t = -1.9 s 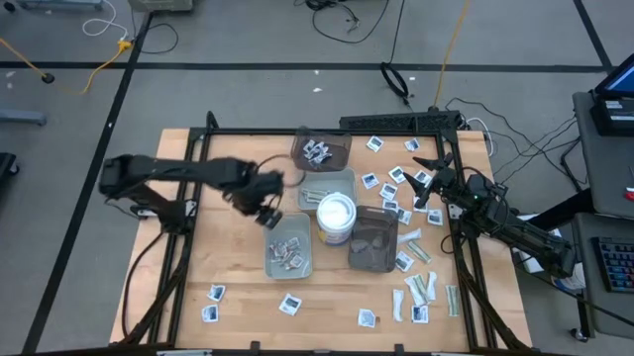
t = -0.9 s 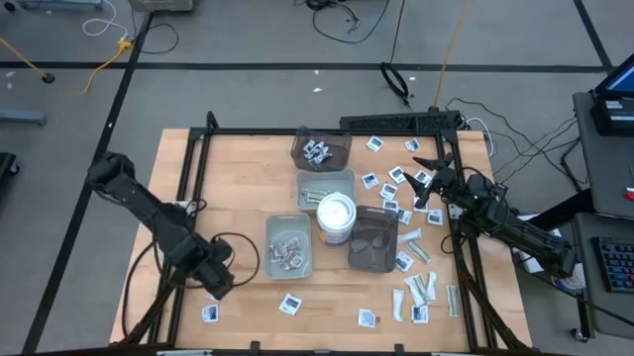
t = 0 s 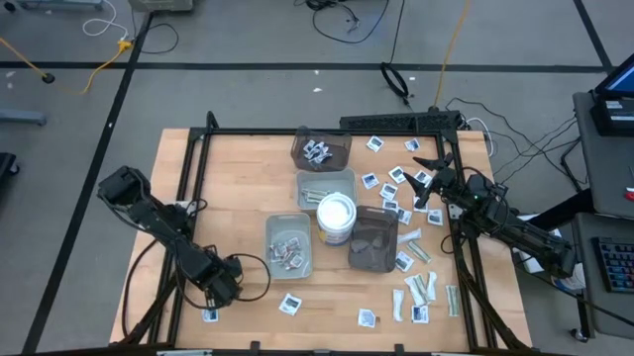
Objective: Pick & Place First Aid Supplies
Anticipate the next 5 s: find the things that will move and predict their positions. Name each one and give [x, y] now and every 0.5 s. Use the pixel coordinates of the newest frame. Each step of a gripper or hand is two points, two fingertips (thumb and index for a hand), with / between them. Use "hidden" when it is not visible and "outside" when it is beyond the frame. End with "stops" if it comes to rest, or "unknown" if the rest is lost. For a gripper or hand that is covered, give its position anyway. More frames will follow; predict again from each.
white and blue square packet: hidden hidden hidden hidden hidden [248, 207] [271, 174] [302, 152] [313, 149] stops
human hand: outside outside outside outside outside outside outside [263, 320]/[248, 341] [271, 313]/[254, 335] [259, 320]/[249, 342] [247, 326]/[243, 348]
robot's left gripper: [215, 277]/[218, 292] [217, 284]/[217, 285] [218, 283]/[218, 283] [205, 267]/[205, 267] [232, 241]/[232, 241] [239, 205]/[239, 205] [264, 170]/[264, 170] [300, 139]/[300, 139] [307, 146]/[307, 146] [307, 144]/[312, 147] [295, 138]/[306, 144]

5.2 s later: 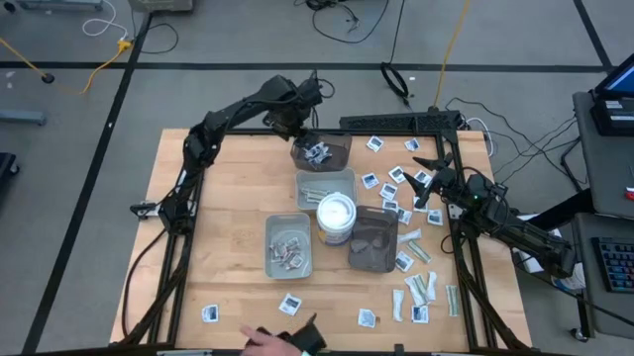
robot's left gripper: [287, 142]/[298, 148] [275, 185]/[286, 193] [241, 240]/[252, 249] [207, 278]/[211, 293] [207, 296]/[210, 312] [210, 303]/[214, 319] [213, 309]/[214, 314] [218, 306]/[218, 306] [221, 296]/[221, 296] [262, 235]/[262, 235] [263, 181]/[263, 181]

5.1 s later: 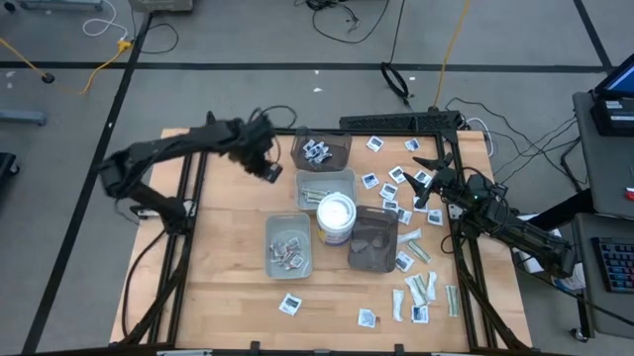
white and blue square packet: hidden [295, 143] [308, 152] [310, 153] [312, 154] hidden [312, 154] stops
human hand: outside [243, 316]/[223, 346] [279, 306]/[257, 329] [276, 310]/[253, 334] [255, 326]/[237, 350] outside outside outside outside outside outside
robot's left gripper: [267, 174]/[267, 174] [297, 137]/[297, 137] [307, 147]/[307, 147] [307, 143]/[313, 147] [293, 147]/[301, 156] [287, 168]/[290, 181] [283, 230]/[281, 246] [267, 291]/[264, 310] [284, 313]/[294, 327] [287, 304]/[299, 314] [288, 306]/[293, 310]

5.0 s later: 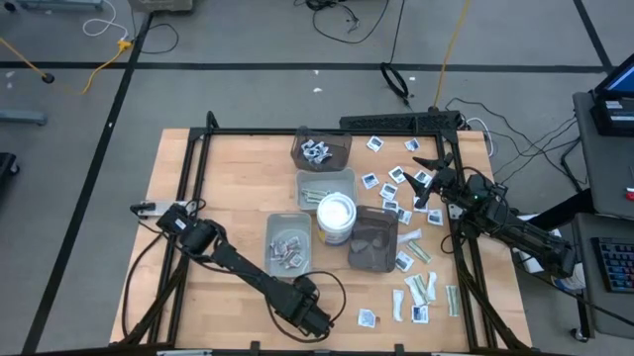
white and blue square packet: hidden hidden hidden [349, 272] [354, 293] [343, 290] [342, 290] [342, 291] [342, 291] [343, 289] [350, 274]
robot's left gripper: [288, 306]/[293, 310] [294, 314]/[294, 314] [296, 307]/[296, 307] [342, 275]/[342, 275] [353, 297]/[353, 297] [343, 294]/[343, 294] [343, 294]/[343, 294] [342, 295]/[342, 295] [342, 295]/[342, 295] [344, 290]/[344, 292] [303, 279]/[303, 288]
robot's right gripper: [404, 172]/[413, 158] [404, 172]/[413, 158] [404, 171]/[414, 156] [405, 171]/[408, 162] [407, 187]/[402, 178] [394, 218]/[388, 203] [370, 263]/[367, 243] [352, 289]/[347, 268] [347, 297]/[342, 280] [347, 294]/[347, 294] [356, 266]/[356, 266]

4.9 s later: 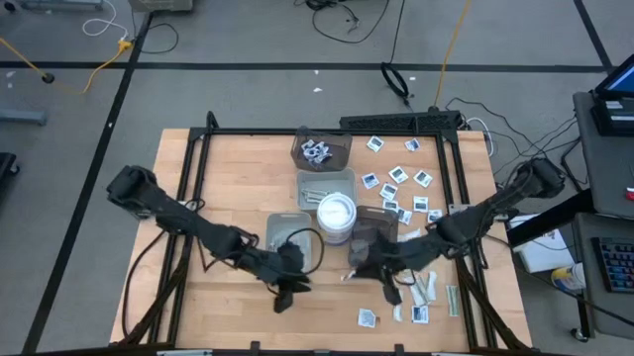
white and blue square packet: [349, 276] [354, 266] [359, 256] hidden [373, 249] hidden hidden hidden hidden [367, 251] [367, 251]
robot's left gripper: [313, 283]/[313, 290] [281, 267]/[281, 276] [258, 258]/[257, 268] [244, 221]/[244, 230] [247, 221]/[245, 229] [251, 201]/[251, 209] [253, 194]/[254, 202] [252, 188]/[254, 195] [249, 183]/[251, 189] stops
robot's right gripper: [353, 274]/[353, 274] [366, 245]/[366, 245] [366, 246]/[367, 244] [357, 246]/[360, 233] [348, 243]/[351, 230] [349, 249]/[352, 236] [350, 253]/[353, 240] [351, 257]/[354, 244] [352, 259]/[355, 246] [360, 266]/[362, 254] [374, 256]/[376, 244]

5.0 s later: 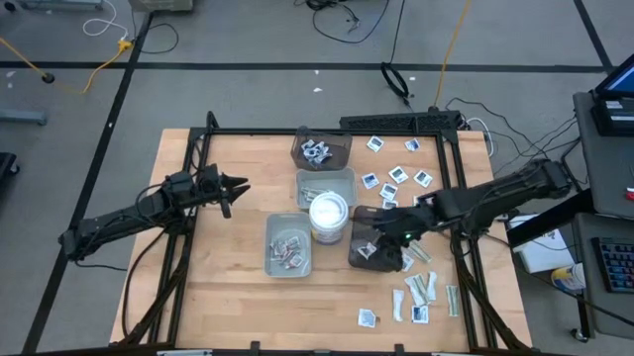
robot's right gripper: [374, 256]/[376, 244] [389, 287]/[396, 277] [369, 325]/[380, 317] [364, 319]/[376, 312] [363, 320]/[373, 311] [367, 320]/[369, 319] [368, 305]/[368, 305] [383, 270]/[383, 270] [391, 217]/[391, 217] [400, 169]/[400, 169] [396, 157]/[396, 157]

